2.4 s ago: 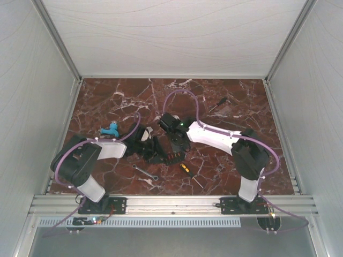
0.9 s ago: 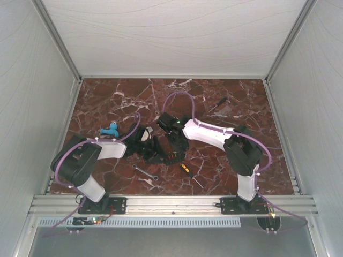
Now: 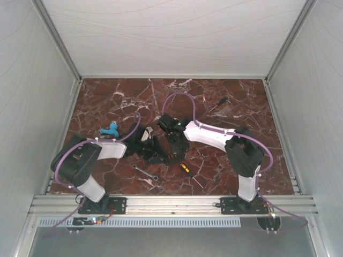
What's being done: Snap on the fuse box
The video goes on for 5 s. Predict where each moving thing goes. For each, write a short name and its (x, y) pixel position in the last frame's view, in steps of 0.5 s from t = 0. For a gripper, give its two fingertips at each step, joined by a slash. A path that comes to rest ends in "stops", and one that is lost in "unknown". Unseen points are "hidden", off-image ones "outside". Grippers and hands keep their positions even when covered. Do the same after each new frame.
robot's right gripper: (179, 158)/(180, 157) (178, 154)/(179, 154) (174, 150)/(175, 150) (178, 154)/(179, 153) (179, 155)/(179, 155) (179, 157)/(180, 157) (181, 155)/(183, 154) (188, 157)/(190, 156) (182, 157)/(185, 156) (177, 151)/(180, 150) (176, 154)/(177, 154)

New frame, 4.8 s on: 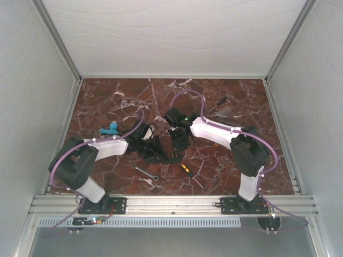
robot's left gripper: (160, 162)/(167, 159) (161, 162)/(168, 159) (161, 162)/(168, 159) (157, 158)/(166, 154) (138, 138)/(153, 134) (134, 138)/(150, 134) (135, 138)/(151, 134) (141, 140)/(155, 136) (141, 140)/(155, 137) (135, 136)/(151, 134) (135, 136)/(151, 133)
robot's right gripper: (176, 153)/(177, 153) (176, 155)/(177, 155) (177, 155)/(177, 155) (190, 142)/(194, 142) (211, 144)/(219, 145) (212, 143)/(219, 144) (212, 144)/(216, 145) (210, 146)/(212, 146) (207, 135)/(214, 135) (205, 136)/(213, 137) (206, 144)/(214, 145)

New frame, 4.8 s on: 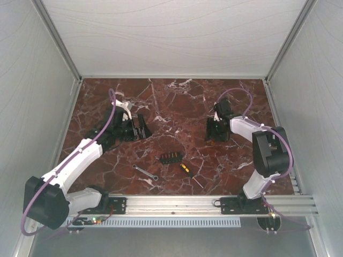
small orange fuse: (212, 141) (211, 141) (211, 141) hidden hidden hidden (183, 128) (181, 129) (180, 131) (177, 130) (173, 129)
robot's left gripper: (135, 136)/(151, 133) (135, 136)/(151, 133) (135, 136)/(151, 133) (136, 136)/(151, 133) (138, 136)/(152, 134) (150, 139)/(161, 136) (170, 133)/(179, 134) (180, 133)/(184, 135) (180, 131)/(182, 132) (180, 133)/(180, 133) (171, 129)/(171, 129)
robot's right gripper: (206, 141)/(214, 142) (207, 148)/(215, 148) (208, 142)/(216, 142) (210, 144)/(214, 143) (209, 144)/(212, 144) (199, 135)/(202, 135) (187, 128)/(189, 129) (182, 129)/(185, 130) (180, 130)/(183, 131) (180, 131)/(182, 132) (185, 127)/(194, 124)

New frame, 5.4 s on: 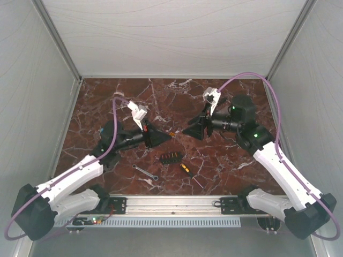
small orange fuse: (172, 134) (176, 141) (175, 142) (176, 142) hidden hidden hidden hidden hidden hidden hidden
robot's left gripper: (172, 136)/(172, 136) (175, 144)/(175, 144) (176, 144)/(176, 144) (176, 143)/(176, 143) (165, 138)/(169, 139) (159, 151)/(165, 149) (160, 157)/(166, 154) (163, 157)/(167, 154) stops
robot's right gripper: (183, 131)/(187, 123) (179, 139)/(179, 134) (175, 141)/(176, 138) (176, 141)/(176, 140) (184, 135)/(185, 134) (188, 142)/(189, 142) (181, 147)/(182, 147) (181, 151)/(182, 151) stops

